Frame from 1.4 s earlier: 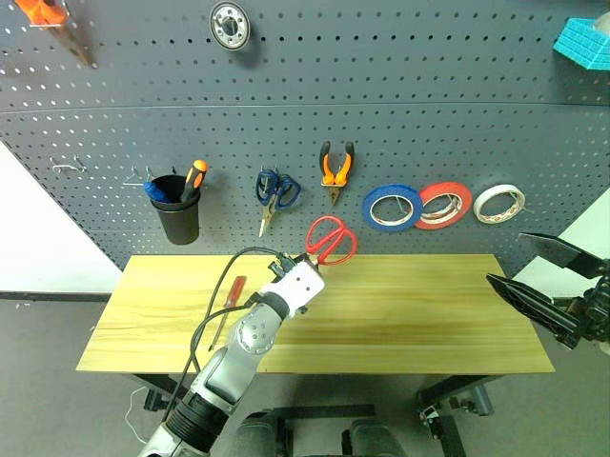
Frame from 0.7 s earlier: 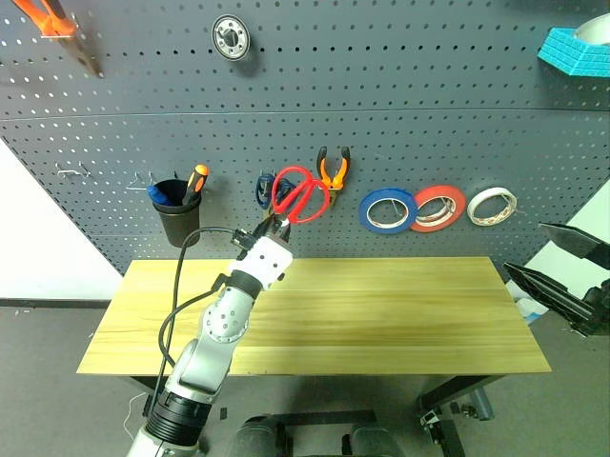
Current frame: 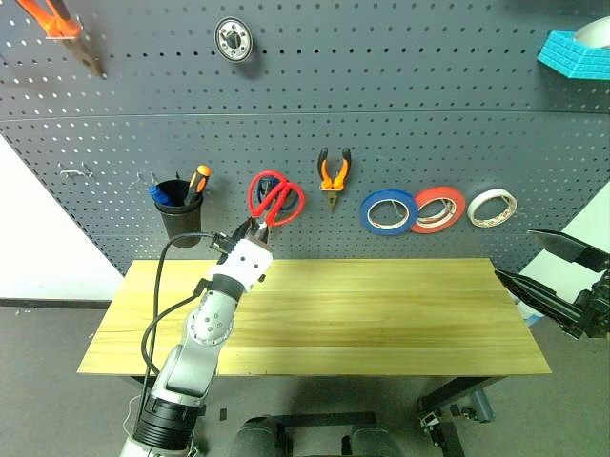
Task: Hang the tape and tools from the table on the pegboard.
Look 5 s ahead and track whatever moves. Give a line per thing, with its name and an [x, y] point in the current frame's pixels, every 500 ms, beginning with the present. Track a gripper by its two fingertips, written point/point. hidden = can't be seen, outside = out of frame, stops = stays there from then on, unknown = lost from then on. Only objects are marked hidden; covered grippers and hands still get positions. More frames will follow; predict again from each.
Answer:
left gripper: [253, 218]/[266, 225] [252, 216]/[264, 223] [251, 214]/[262, 220] [250, 214]/[265, 223] [246, 218]/[272, 235] [231, 240]/[267, 259] [203, 268]/[241, 282] [198, 290]/[236, 300] [201, 294]/[236, 300] [207, 293]/[236, 299] [224, 297]/[234, 300]
right gripper: [527, 230]/[495, 269] [526, 233]/[493, 272] [525, 236]/[492, 275] [524, 237]/[491, 276] [522, 236]/[490, 275] [519, 235]/[487, 273] [516, 238]/[483, 276] [520, 246]/[488, 284] [534, 253]/[504, 293] [541, 250]/[512, 291] [538, 250]/[509, 292]

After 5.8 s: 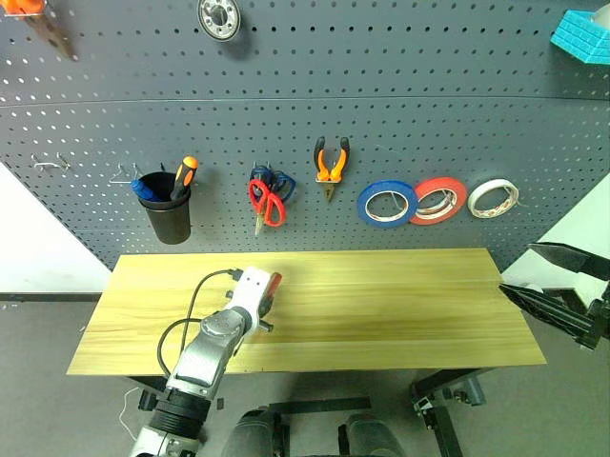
red scissors: [265, 206] [267, 207] [268, 209] [268, 210] [269, 209] [266, 208] [266, 207] [264, 198] [257, 193] stops
red-handled screwdriver: [260, 301] [281, 229] [295, 148] [232, 108] [172, 105] [167, 113] [155, 109] [163, 109] [157, 116] [145, 153] hidden
left gripper: [261, 294]/[272, 299] [280, 218]/[293, 227] [291, 132]/[306, 148] [227, 88]/[248, 99] [161, 89]/[185, 95] [156, 98]/[180, 106] [146, 93]/[169, 100] [153, 93]/[176, 99] [147, 103]/[170, 109] [124, 105]/[172, 114] [149, 105]/[197, 119]
right gripper: [527, 245]/[498, 285] [523, 225]/[492, 264] [516, 207]/[483, 245] [518, 187]/[486, 230] [521, 193]/[491, 235] [550, 164]/[519, 215] [590, 98]/[563, 154] [588, 101]/[563, 156] [606, 87]/[581, 142] [601, 87]/[578, 142] [582, 91]/[558, 150]

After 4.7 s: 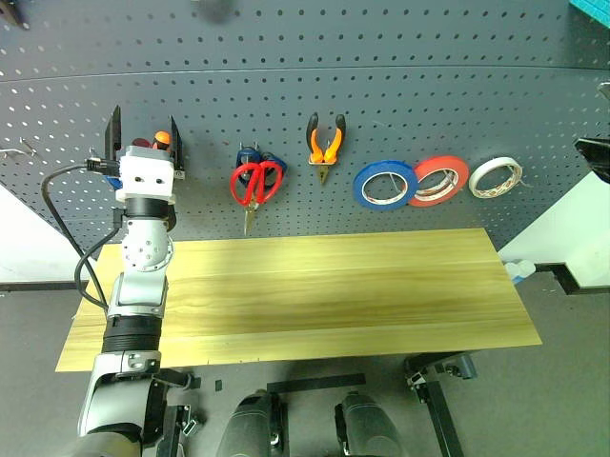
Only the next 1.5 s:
red scissors: [255, 189] [255, 195] [255, 200] [255, 204]
red-handled screwdriver: [143, 160] hidden hidden [162, 181]
left gripper: [118, 105]/[172, 115] [170, 104]/[215, 121] [222, 104]/[258, 126] [268, 123]/[295, 150]
right gripper: [598, 87]/[575, 142] [571, 94]/[548, 156] [545, 101]/[521, 170] [510, 118]/[487, 191]

